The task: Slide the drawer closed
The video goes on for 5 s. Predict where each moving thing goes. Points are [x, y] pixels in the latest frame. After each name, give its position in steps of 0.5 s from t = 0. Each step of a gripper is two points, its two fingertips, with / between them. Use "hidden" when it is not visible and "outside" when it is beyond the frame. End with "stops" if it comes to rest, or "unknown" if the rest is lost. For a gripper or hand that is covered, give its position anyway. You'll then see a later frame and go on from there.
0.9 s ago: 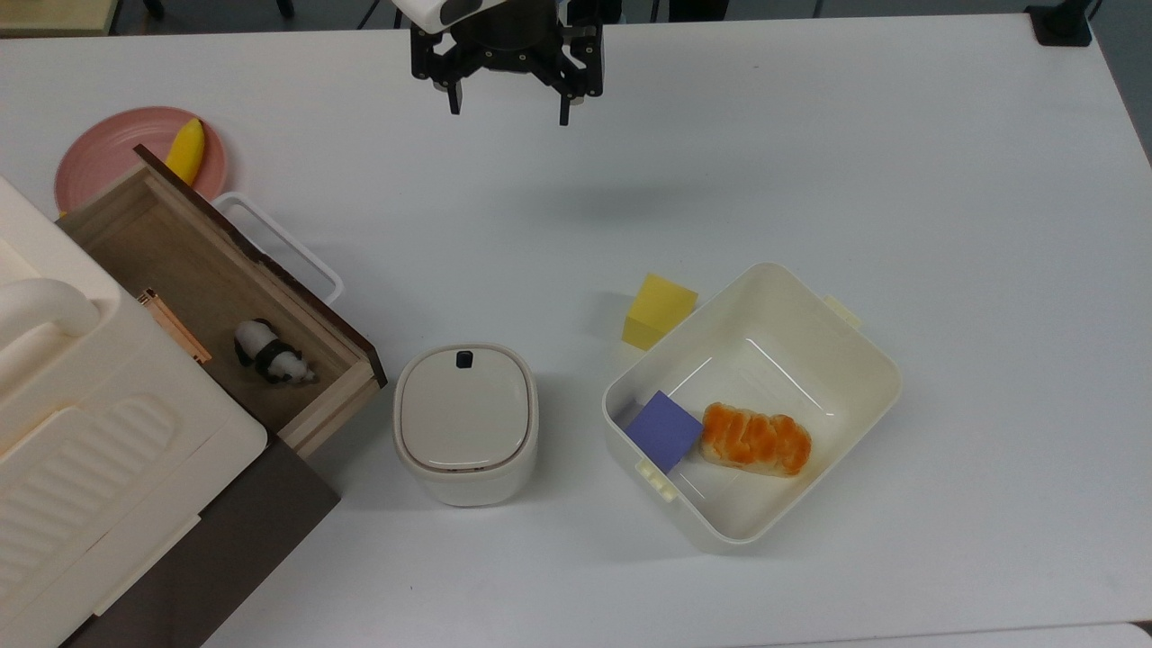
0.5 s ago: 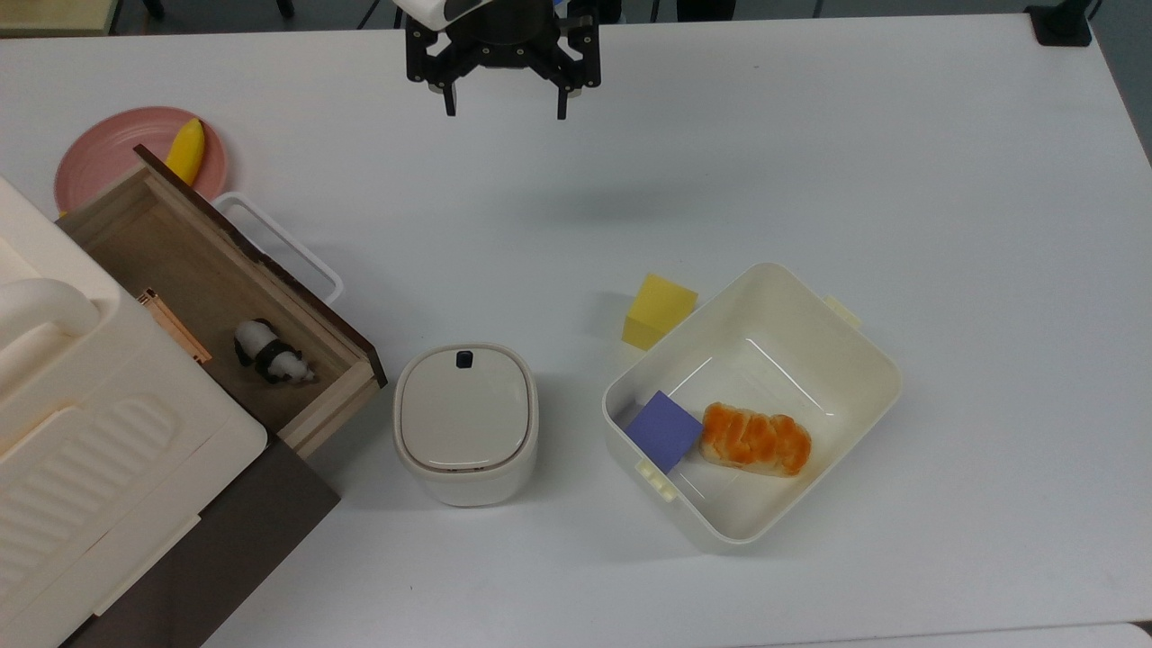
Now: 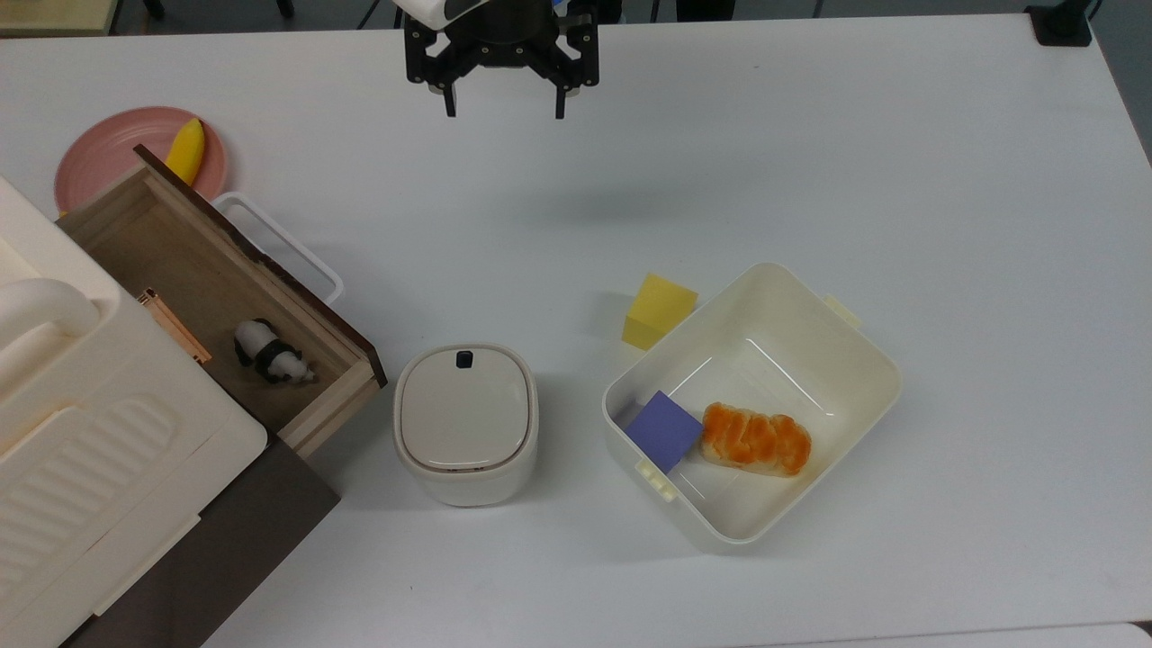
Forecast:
wooden drawer with white handle: [209, 310] [209, 310] [209, 310] [209, 310] [204, 313] [167, 345] [128, 378] [117, 385] stops
gripper: [457, 109]/[555, 111] [488, 119]/[525, 119] [493, 122]/[494, 122] [410, 163]/[411, 163] [342, 224]/[343, 224] [259, 260]/[260, 260] [201, 312]/[202, 312] [218, 318]/[219, 319] [370, 281]/[371, 281] [479, 146]/[483, 146] [453, 76]/[514, 81]

